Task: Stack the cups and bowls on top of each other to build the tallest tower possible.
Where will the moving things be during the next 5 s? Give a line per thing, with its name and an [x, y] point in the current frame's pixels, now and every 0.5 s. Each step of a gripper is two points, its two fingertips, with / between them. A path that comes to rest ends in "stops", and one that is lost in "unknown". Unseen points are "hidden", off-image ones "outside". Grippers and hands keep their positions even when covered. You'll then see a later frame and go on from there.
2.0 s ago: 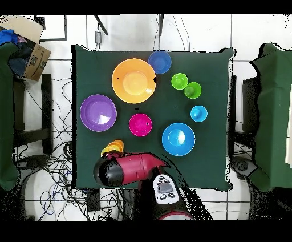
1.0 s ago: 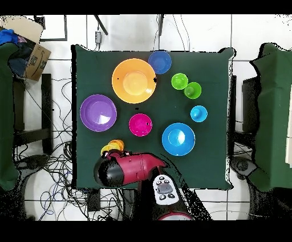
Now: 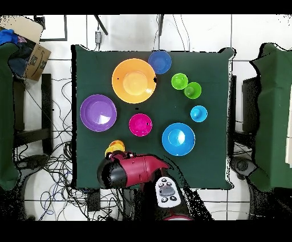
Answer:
yellow-orange cup: [115, 152] [113, 151] [113, 150] [111, 152] [113, 153] [116, 151] [117, 150] [115, 149] [113, 150] [112, 148] [113, 144]
orange cup: [117, 148] [116, 147] [117, 147] [116, 147] [116, 148] [118, 147] [118, 147] [117, 147] [116, 147] [115, 146] [115, 142]
gripper: [123, 152]/[123, 152] [122, 148]/[122, 148] [121, 147]/[121, 147] [120, 149]/[120, 149] [121, 153]/[121, 153] [124, 153]/[124, 153] [124, 151]/[124, 151] [123, 150]/[123, 150] [120, 150]/[120, 150] [119, 148]/[119, 148] [121, 142]/[121, 142]

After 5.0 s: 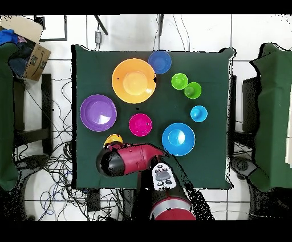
gripper: [121, 143]/[121, 143] [124, 139]/[124, 139] [125, 141]/[125, 141] [123, 142]/[123, 142] [123, 143]/[123, 143] [123, 143]/[123, 143] [123, 142]/[123, 142] [124, 142]/[124, 142] [119, 141]/[128, 141] [119, 140]/[128, 140] [119, 134]/[128, 134]

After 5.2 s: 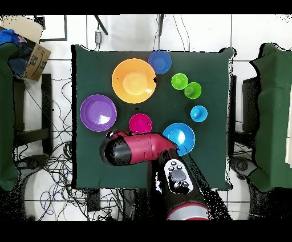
gripper: [119, 131]/[128, 131] [123, 129]/[133, 129] [135, 127]/[145, 128] [140, 127]/[149, 128] [139, 129]/[149, 129] [139, 128]/[148, 129] [141, 123]/[150, 124] [148, 116]/[157, 117] [159, 113]/[168, 114] [164, 104]/[173, 104] [168, 95]/[177, 94]

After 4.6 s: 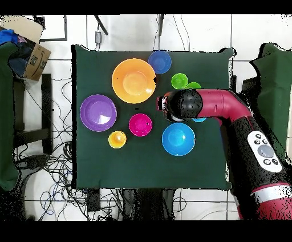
gripper: [164, 103]/[174, 103] [169, 93]/[179, 93] [181, 93]/[190, 92] [192, 100]/[201, 100] [189, 100]/[198, 100] [183, 96]/[192, 96] [182, 93]/[191, 92] [184, 94]/[192, 93] [185, 94]/[193, 93] [186, 94]/[194, 93] [190, 94]/[190, 94]

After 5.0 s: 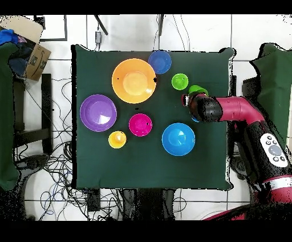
green cup: [198, 93] [198, 93] hidden hidden hidden hidden hidden [131, 156] [125, 158] hidden [121, 163]
gripper: [190, 94]/[190, 94] [190, 93]/[190, 93] [188, 94]/[188, 94] [182, 94]/[182, 94] [165, 101]/[165, 101] [147, 117]/[147, 117] [138, 134]/[138, 134] [129, 147]/[129, 147] [117, 152]/[117, 152] [113, 152]/[113, 152] [115, 157]/[115, 157]

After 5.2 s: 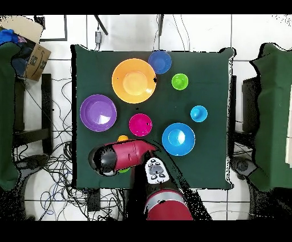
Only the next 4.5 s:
gripper: [116, 158]/[116, 158] [115, 156]/[115, 156] [114, 151]/[114, 151] [114, 144]/[114, 144] [114, 139]/[114, 139] [115, 138]/[115, 138] [113, 138]/[113, 138] [111, 136]/[111, 136] [114, 133]/[114, 133] [116, 132]/[116, 132]

